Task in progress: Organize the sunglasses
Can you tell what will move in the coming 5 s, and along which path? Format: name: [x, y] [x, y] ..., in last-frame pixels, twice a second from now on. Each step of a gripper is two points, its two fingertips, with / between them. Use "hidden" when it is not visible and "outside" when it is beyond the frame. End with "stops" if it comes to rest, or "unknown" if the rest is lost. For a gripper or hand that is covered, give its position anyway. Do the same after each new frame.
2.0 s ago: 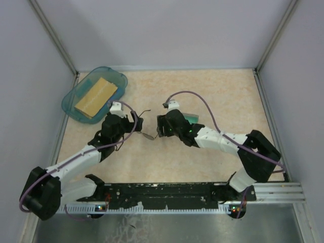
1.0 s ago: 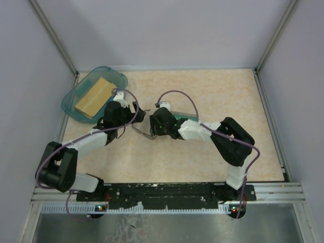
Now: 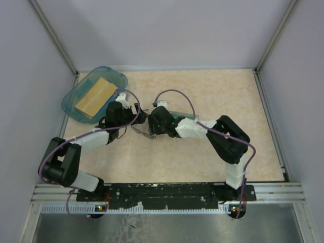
robot's left gripper: [133, 115]/[146, 114] [133, 115]/[147, 114] [134, 115]/[147, 114] [135, 114]/[148, 113] [136, 114]/[149, 112] stops
robot's right gripper: [149, 131]/[159, 129] [150, 130]/[160, 129] [148, 127]/[158, 125] [148, 127]/[156, 125] [148, 125]/[154, 124] [148, 127]/[152, 126] [148, 128]/[150, 127] [149, 129]/[150, 128] [148, 129]/[150, 128] [148, 131]/[151, 130] [147, 132]/[150, 131]

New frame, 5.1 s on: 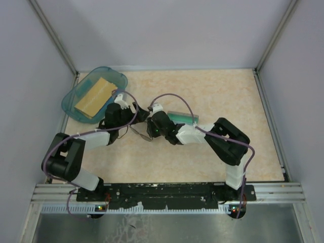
robot's left gripper: [138, 115]/[149, 113] [135, 116]/[147, 114] [135, 115]/[146, 113] [135, 115]/[147, 113] [136, 115]/[147, 113] [136, 117]/[147, 114] [137, 118]/[148, 116] [136, 117]/[147, 115] [133, 118]/[145, 115] [135, 120]/[146, 117] [137, 121]/[148, 119]

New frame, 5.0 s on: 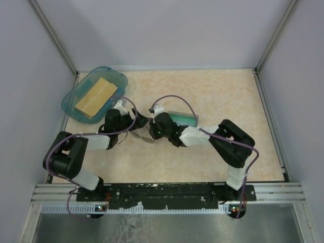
robot's left gripper: [137, 121]/[148, 119] [139, 121]/[150, 119] [140, 121]/[150, 119] [135, 115]/[146, 112] [126, 124]/[138, 122] [131, 137]/[141, 136] [139, 141]/[149, 141] stops

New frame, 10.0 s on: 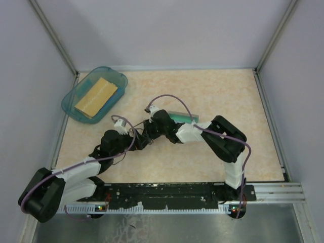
robot's right gripper: [141, 136]/[145, 134] [140, 136]/[144, 134] [142, 135]/[143, 134] [142, 134]/[144, 133] [147, 125]/[150, 124] [150, 111]/[153, 110] [151, 116]/[154, 115] [150, 120]/[153, 118] [147, 122]/[150, 121] [146, 126]/[149, 125] [146, 130]/[149, 129]

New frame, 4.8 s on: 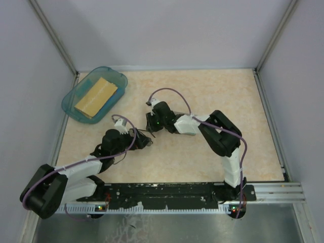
robot's left gripper: [139, 139]/[150, 139] [139, 139]/[150, 138] [140, 138]/[151, 138] [141, 138]/[152, 137] [139, 133]/[149, 134] [133, 137]/[144, 137] [129, 136]/[140, 136] stops
robot's right gripper: [146, 129]/[149, 128] [147, 132]/[150, 131] [147, 134]/[150, 132] [147, 136]/[150, 134] [150, 132]/[153, 130] [147, 131]/[152, 129] [144, 135]/[148, 134] [142, 135]/[146, 133] [142, 134]/[145, 133] stops

